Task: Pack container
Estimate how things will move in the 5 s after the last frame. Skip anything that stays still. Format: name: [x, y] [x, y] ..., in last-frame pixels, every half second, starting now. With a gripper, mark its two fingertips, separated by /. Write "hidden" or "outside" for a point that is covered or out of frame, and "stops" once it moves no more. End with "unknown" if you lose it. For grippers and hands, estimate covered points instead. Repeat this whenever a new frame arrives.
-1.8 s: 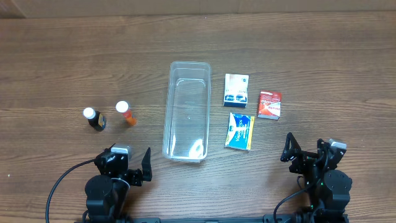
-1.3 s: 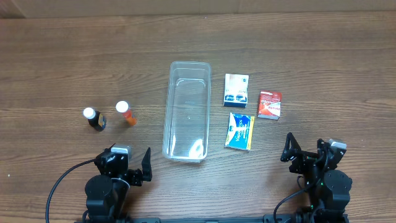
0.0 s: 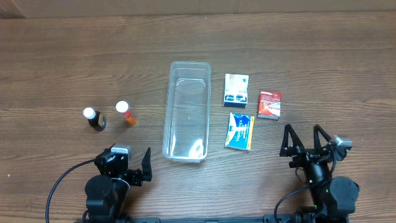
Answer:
white and blue Hansaplast box: [236, 90] [236, 90] [236, 90] [236, 90] [238, 94] [193, 71] [188, 84] [186, 92] stops
robot's right gripper: [288, 126]/[315, 126] [294, 62]/[326, 69] [233, 76]/[262, 80] [223, 91]/[250, 93] [230, 95]/[248, 95] [185, 75]/[206, 74] [179, 88]/[199, 89] [185, 89]/[212, 90] [235, 111]/[266, 115] [223, 133]/[252, 140] [227, 132]/[255, 139]

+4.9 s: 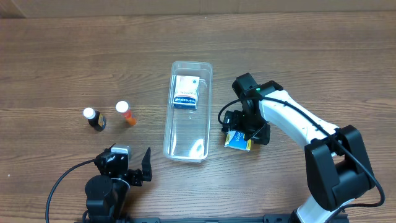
blue and yellow VapoDrops box: [239, 131] [232, 120] [217, 95] [188, 115] [185, 121] stops
red medicine box: hidden hidden [269, 105] [269, 105] [269, 105] [269, 105] [269, 105] [260, 87] [228, 81] [185, 89] [185, 87]
robot's right gripper: [227, 135]/[255, 142] [233, 133]/[254, 137] [206, 95]/[230, 96] [176, 116]/[199, 116] [174, 111]/[204, 112] [255, 76]/[286, 83] [257, 102]/[284, 107] [260, 103]/[278, 108] [185, 77]/[207, 78] [171, 84]/[197, 85] [259, 26]/[288, 43]

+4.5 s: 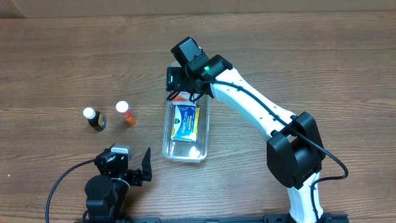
robot's left gripper: [116, 147]/[148, 150] [116, 147]/[147, 150] [107, 137]/[141, 138] [62, 99]/[103, 90] [47, 121]/[81, 101] [80, 120]/[101, 114] [89, 120]/[97, 118] [88, 90]/[95, 88] [186, 82]/[193, 82] [198, 91]/[205, 90] [157, 67]/[190, 62]
robot's right gripper: [171, 84]/[197, 85] [259, 26]/[288, 43] [311, 37]/[333, 62] stops

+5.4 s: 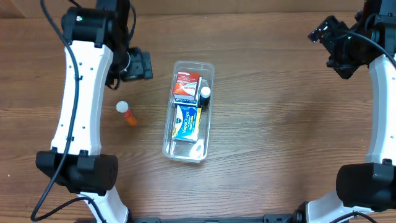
robot's left gripper: [114, 85]/[146, 78] [118, 109]/[145, 105] [109, 109]/[136, 104] [117, 115]/[133, 112] [112, 106]/[133, 103] [113, 110]/[132, 108] [115, 109]/[134, 106] [117, 111]/[133, 108] [116, 103]/[125, 102] [188, 94]/[197, 96] [194, 120]/[201, 122]

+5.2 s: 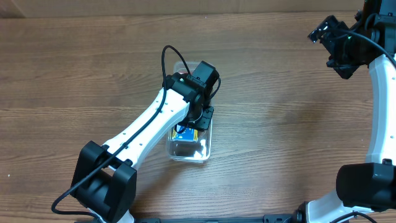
robot's left gripper: [191, 123]/[201, 126] [191, 106]/[207, 111] [92, 76]/[130, 69] [12, 98]/[54, 73] [13, 97]/[55, 72] [13, 98]/[55, 73] [13, 98]/[55, 73] [13, 98]/[55, 73] [29, 74]/[81, 69] [98, 134]/[134, 134] [106, 142]/[139, 142]
robot's right gripper: [309, 37]/[332, 62] [309, 37]/[332, 62] [309, 37]/[331, 62] [309, 37]/[332, 62] [315, 34]/[349, 56] [294, 127]/[326, 134] [287, 140]/[316, 145] stops

